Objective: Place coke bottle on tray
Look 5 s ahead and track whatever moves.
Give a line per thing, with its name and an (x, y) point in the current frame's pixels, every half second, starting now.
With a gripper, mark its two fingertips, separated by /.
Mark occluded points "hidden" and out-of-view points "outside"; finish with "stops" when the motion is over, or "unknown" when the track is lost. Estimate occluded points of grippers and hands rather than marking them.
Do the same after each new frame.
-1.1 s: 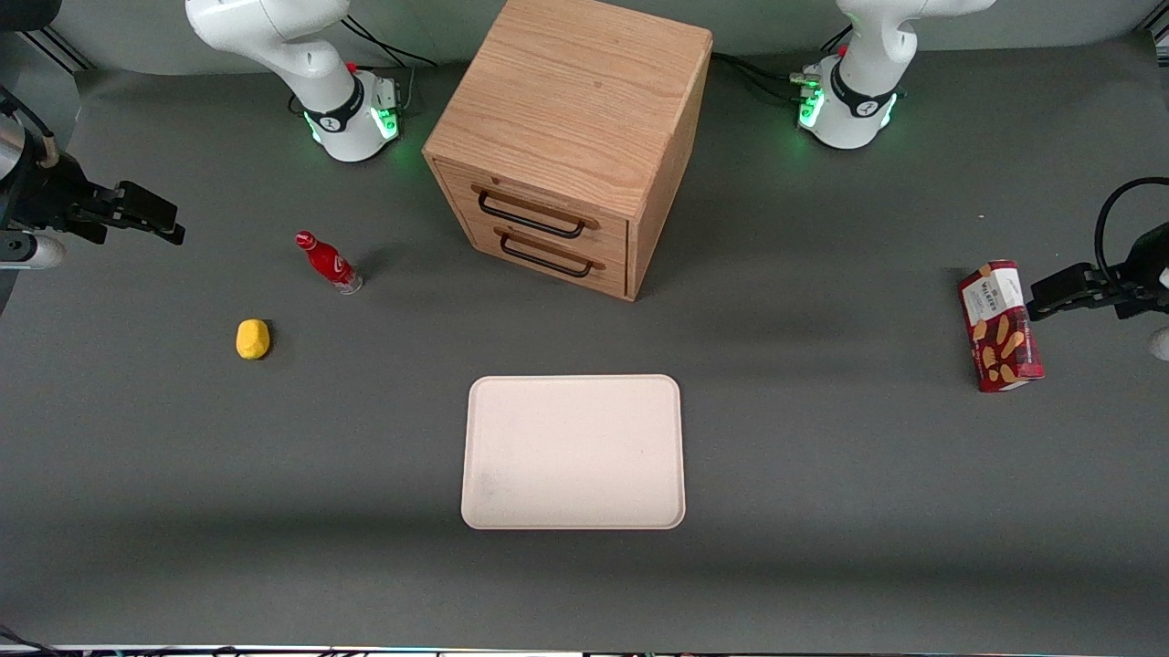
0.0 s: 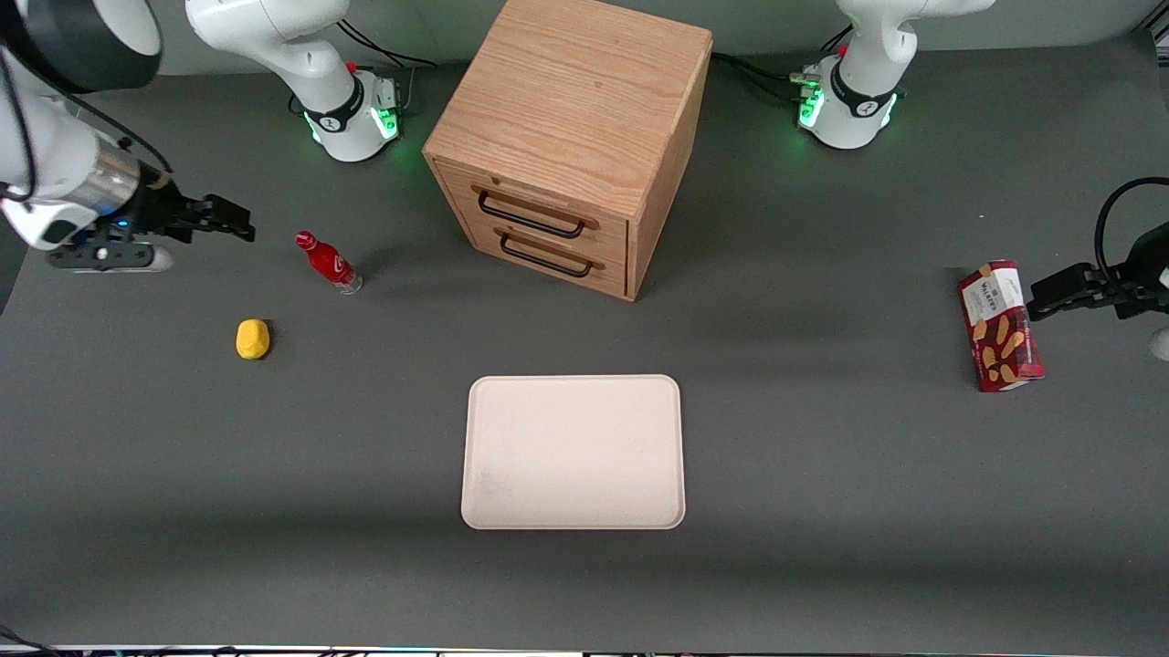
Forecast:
red coke bottle: (331, 265) (331, 265) (331, 265) (331, 265) (331, 265) (326, 267) (312, 271) (285, 286) (259, 314) (288, 359) (372, 436)
gripper: (192, 238)/(250, 236) (263, 242)/(313, 239) (288, 247)/(335, 242) (292, 244)/(339, 240) (296, 248)/(336, 245) (310, 250)/(327, 248) (301, 253)/(319, 251) (246, 264)/(266, 264) (217, 299)/(241, 298) (239, 332)/(267, 328) (336, 421)/(363, 414)

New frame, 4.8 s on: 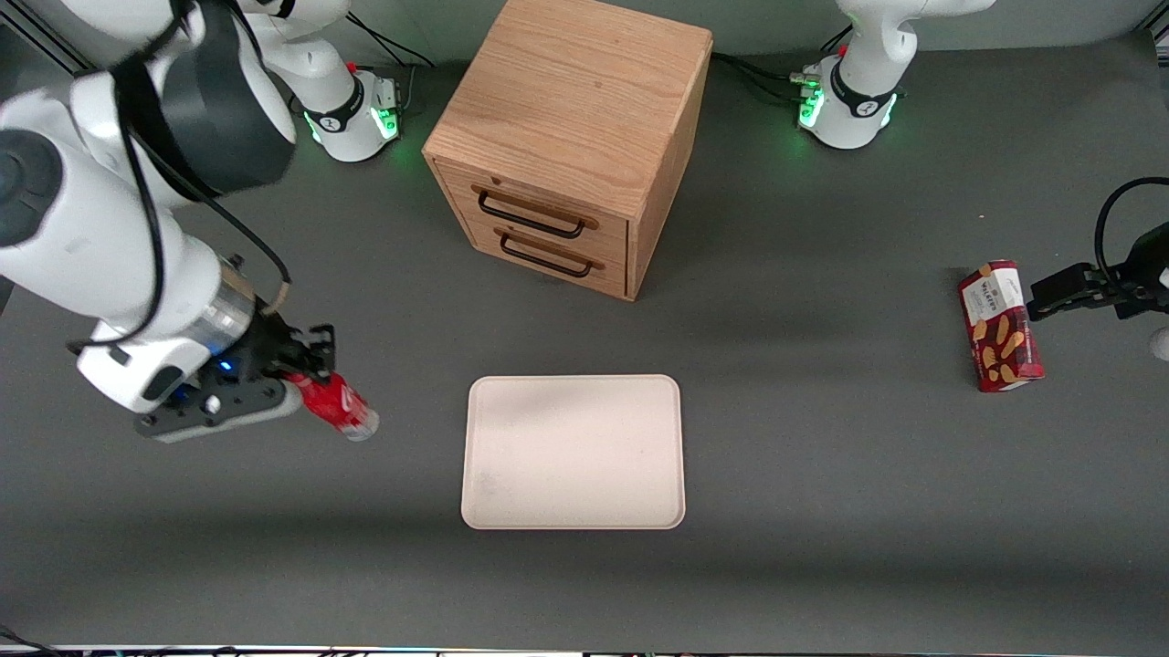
red coke bottle: (336, 403) (431, 484) (472, 501) (484, 495) stops
gripper: (302, 388)/(329, 382) (400, 476)/(424, 468) (448, 489)/(469, 481) (461, 482)/(482, 476) (469, 478)/(489, 472) (468, 474)/(489, 468) (451, 481)/(502, 467) (426, 477)/(485, 466) (310, 408)/(372, 406) (207, 288)/(265, 294) (156, 216)/(216, 218)

